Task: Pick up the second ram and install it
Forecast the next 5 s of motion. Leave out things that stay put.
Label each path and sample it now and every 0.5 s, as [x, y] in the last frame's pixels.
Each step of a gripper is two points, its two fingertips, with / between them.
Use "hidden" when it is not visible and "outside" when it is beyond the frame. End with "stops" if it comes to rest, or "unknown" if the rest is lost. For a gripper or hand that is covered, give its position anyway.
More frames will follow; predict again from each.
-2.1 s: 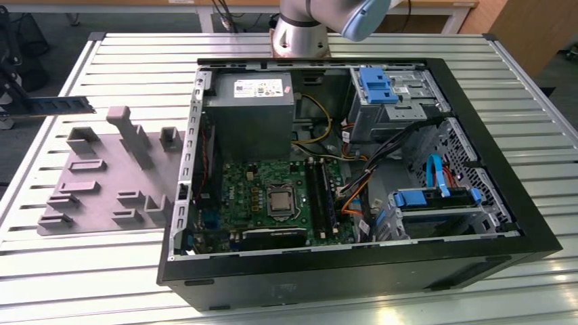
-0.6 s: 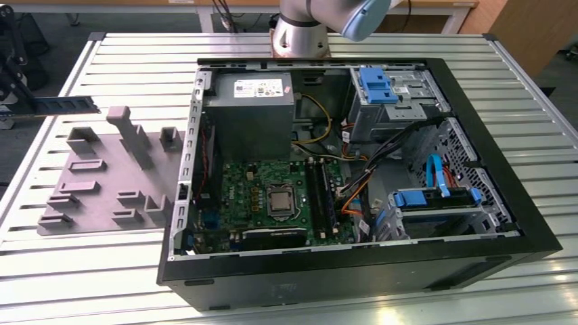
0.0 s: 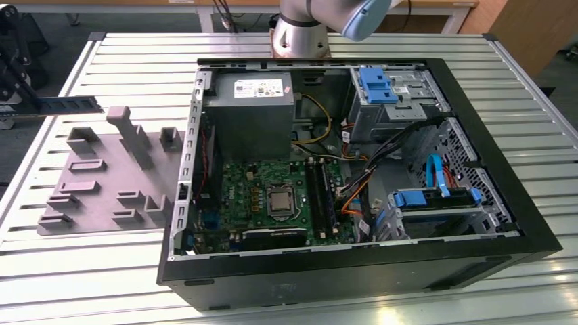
dark RAM stick: [36, 107] [39, 107] [41, 107] [43, 107] [46, 107] [48, 107] [50, 107] [52, 107] [54, 107] [57, 107] [59, 107]
gripper: [36, 113]/[35, 115] [38, 113]/[37, 115] [40, 113]/[39, 115] [42, 112]/[40, 115] [44, 112]/[42, 115] [46, 112]/[45, 115] [49, 112]/[47, 115] [51, 112]/[50, 115] [54, 112]/[53, 115] [56, 112]/[55, 115] [59, 112]/[58, 115]

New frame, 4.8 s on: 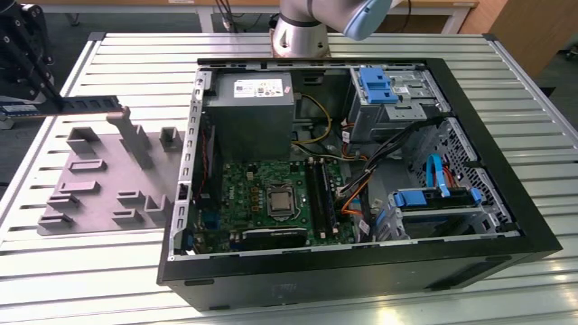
dark RAM stick: [58, 107] [61, 107] [65, 106] [70, 106] [74, 106] [78, 106] [81, 106] [85, 106] [87, 106] [90, 106] [93, 106]
gripper: [58, 112]/[57, 115] [60, 112]/[59, 115] [65, 112]/[64, 114] [70, 112]/[69, 114] [73, 112]/[72, 114] [77, 111]/[76, 114] [80, 111]/[79, 114] [83, 111]/[82, 114] [86, 111]/[85, 114] [89, 111]/[88, 114] [91, 111]/[90, 114]

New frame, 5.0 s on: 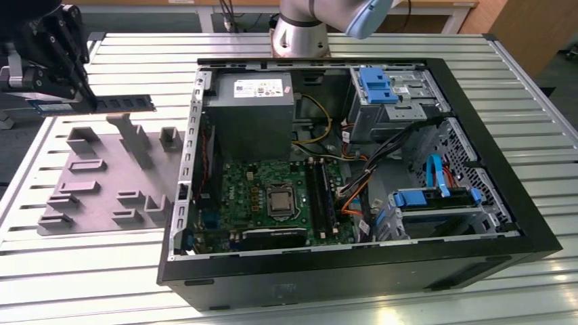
dark RAM stick: [93, 106] [96, 106] [99, 106] [101, 105] [104, 105] [107, 105] [110, 105] [112, 105] [115, 105] [118, 105] [122, 105]
gripper: [91, 111]/[90, 114] [94, 111]/[93, 114] [96, 111]/[95, 113] [98, 111]/[97, 113] [101, 111]/[101, 113] [104, 111]/[104, 113] [107, 111]/[106, 113] [110, 110]/[109, 113] [113, 110]/[112, 113] [116, 110]/[115, 113] [119, 110]/[118, 113]

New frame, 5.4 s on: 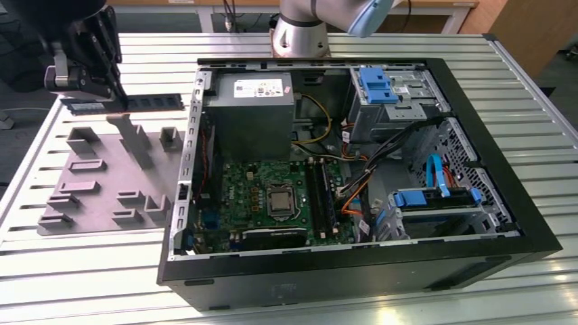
dark RAM stick: [125, 105] [128, 104] [131, 104] [135, 104] [138, 104] [142, 104] [146, 104] [149, 104] [154, 104] [159, 103] [166, 103]
gripper: [121, 110]/[120, 113] [124, 110]/[124, 113] [127, 110]/[127, 112] [131, 110]/[130, 112] [135, 110]/[134, 112] [138, 110]/[138, 112] [142, 109]/[141, 112] [146, 109]/[145, 112] [150, 109]/[150, 112] [156, 109]/[155, 112] [162, 109]/[162, 111]

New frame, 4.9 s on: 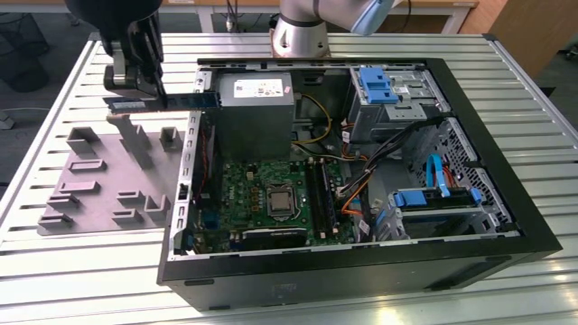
dark RAM stick: [164, 103] [172, 103] [179, 102] [182, 102] [184, 102] [186, 102] [190, 102] [197, 102] [206, 102] [213, 102] [219, 101]
gripper: [161, 109]/[160, 111] [168, 109]/[168, 111] [175, 108]/[175, 111] [179, 108]/[179, 111] [180, 108]/[179, 111] [181, 108]/[180, 111] [184, 108]/[184, 111] [194, 108]/[193, 110] [202, 108]/[202, 110] [208, 107]/[208, 110] [214, 107]/[214, 110]

